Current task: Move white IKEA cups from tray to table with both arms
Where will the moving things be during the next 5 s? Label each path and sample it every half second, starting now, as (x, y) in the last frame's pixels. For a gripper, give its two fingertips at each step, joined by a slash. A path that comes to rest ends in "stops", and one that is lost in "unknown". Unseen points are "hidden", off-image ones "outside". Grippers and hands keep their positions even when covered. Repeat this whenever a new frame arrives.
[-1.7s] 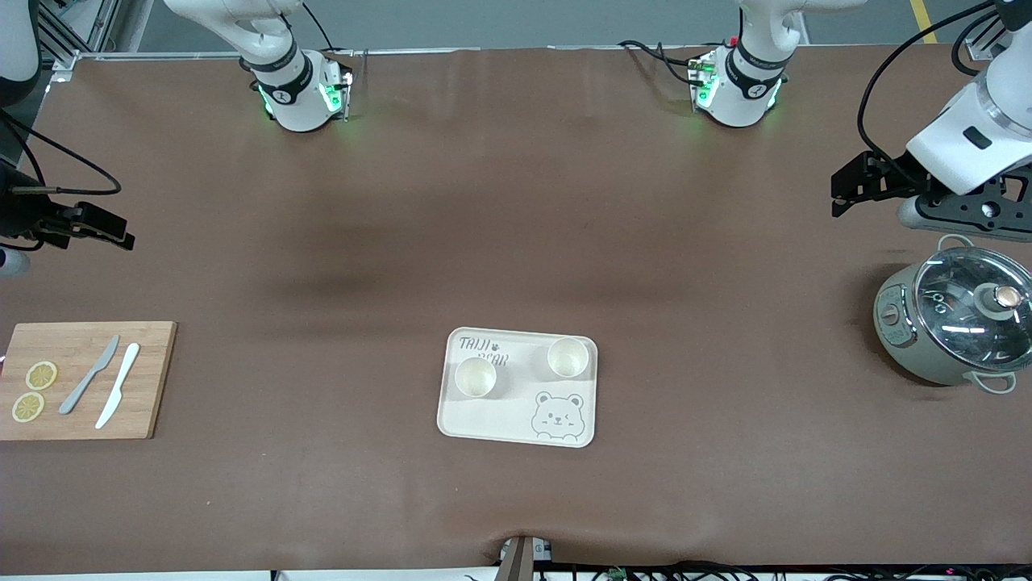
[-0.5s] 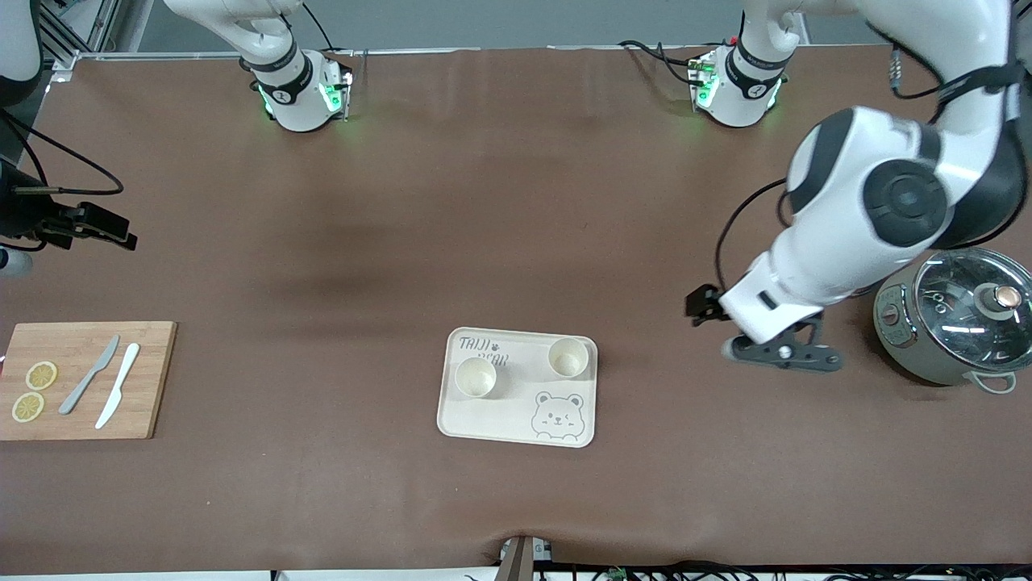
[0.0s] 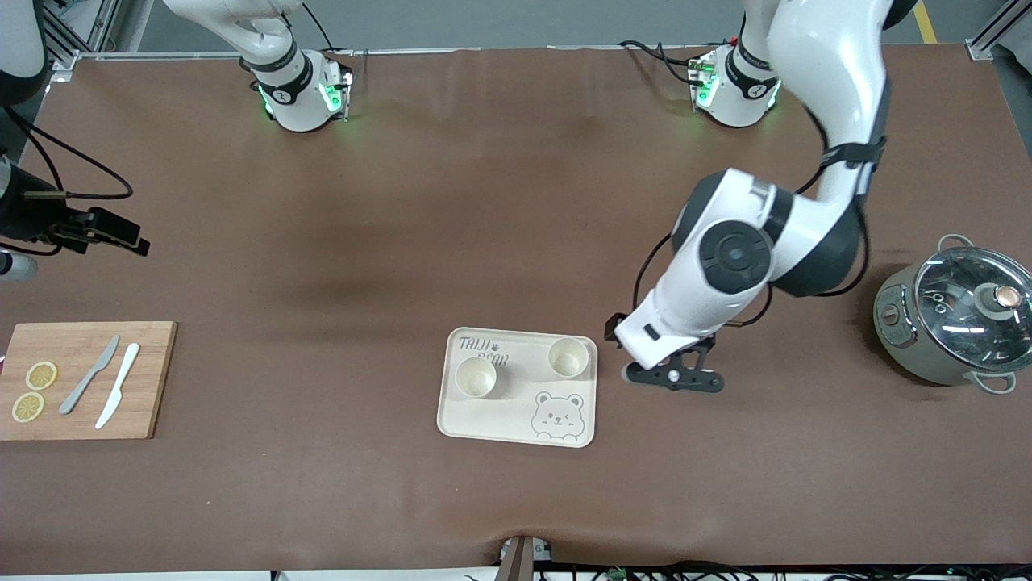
robot's left gripper: (619, 342)/(673, 349) (589, 364)/(639, 370) (579, 375)/(627, 380) (567, 373)/(614, 376) (556, 370)/(601, 372) (556, 370)/(602, 373) (561, 368)/(607, 371) (565, 361)/(609, 367) stops
robot's right gripper: (91, 249)/(147, 251) (176, 282)/(229, 291) (294, 309)/(342, 326) (363, 342)/(409, 357) (399, 358)/(443, 370) (421, 362)/(464, 374) (436, 362)/(477, 374) (438, 363)/(479, 375) (439, 363)/(480, 375) (448, 369)/(471, 376) (459, 373)/(461, 374)

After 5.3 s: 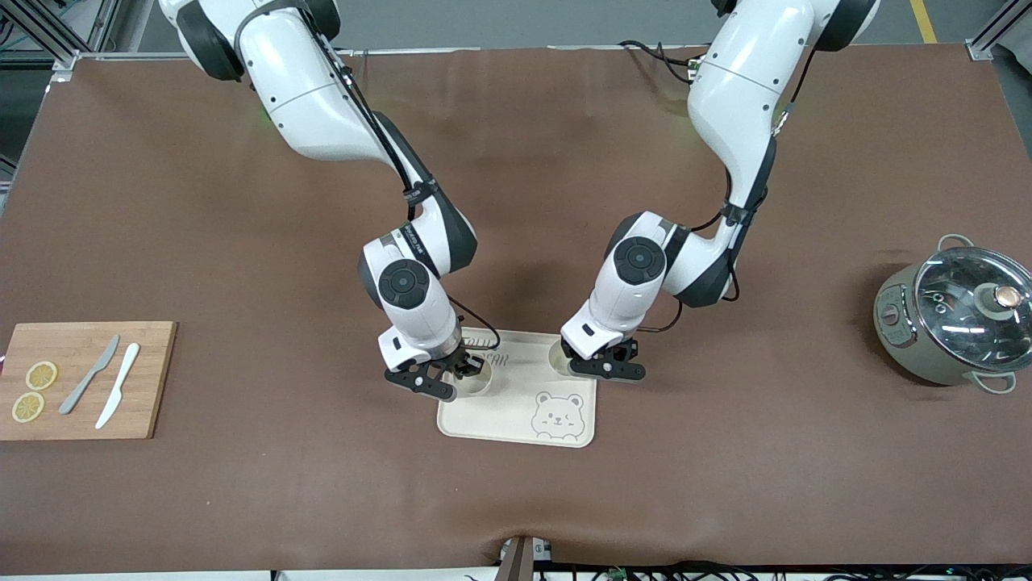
white cup: (472, 376) (470, 371) (468, 365) (438, 362) (347, 355) (262, 349) (237, 355) (218, 363) (235, 370) (251, 376) (265, 382)
white cup: (568, 357) (598, 346) (628, 335) (687, 313) (723, 307) (719, 315) stops
robot's left gripper: (576, 361)/(601, 364) (588, 363)/(590, 363) (633, 345)/(634, 346) (703, 321)/(705, 321) (742, 314)/(743, 315) (731, 324)/(732, 325) (730, 327)/(731, 328) (727, 329)/(729, 330) (723, 327)/(752, 339) (732, 315)/(778, 332) (739, 327)/(794, 334)
robot's right gripper: (459, 373)/(460, 374) (459, 374)/(461, 374) (457, 365)/(459, 366) (427, 357)/(429, 357) (336, 352)/(339, 352) (242, 349)/(244, 349) (193, 355)/(194, 355) (202, 368)/(204, 367) (219, 378)/(221, 378) (238, 381)/(240, 381) (252, 388)/(253, 388)

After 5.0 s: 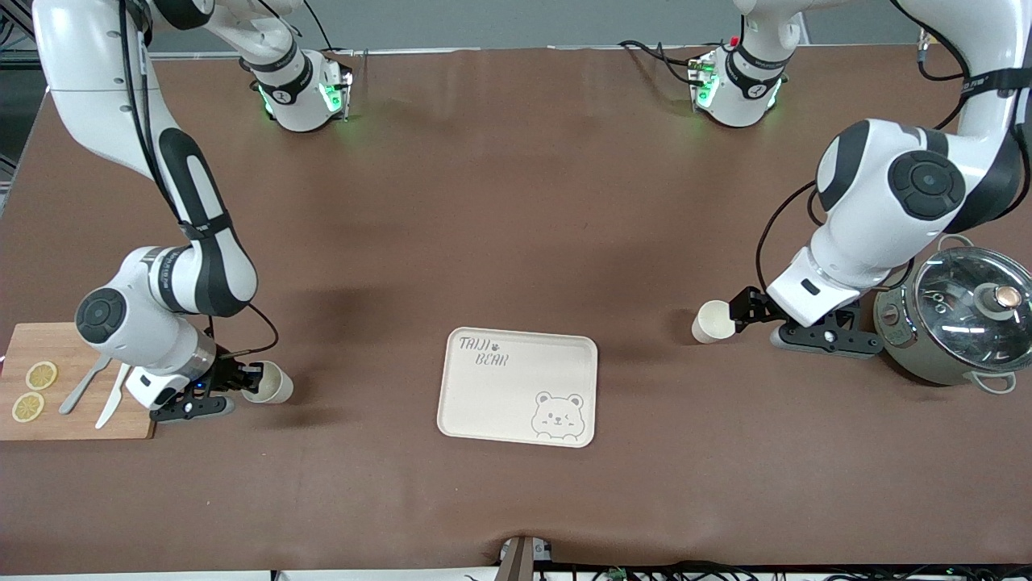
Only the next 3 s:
robot's left gripper: (739, 327)/(795, 334) (769, 328)/(830, 330) (772, 297)/(837, 301) (783, 254)/(852, 260) (782, 242)/(850, 255) (772, 231)/(836, 244) (772, 231)/(837, 244)
robot's right gripper: (253, 389)/(254, 388) (259, 391)/(261, 390) (244, 393)/(271, 388) (228, 397)/(272, 390) (181, 385)/(229, 377) (102, 297)/(158, 288) (37, 201)/(101, 198)

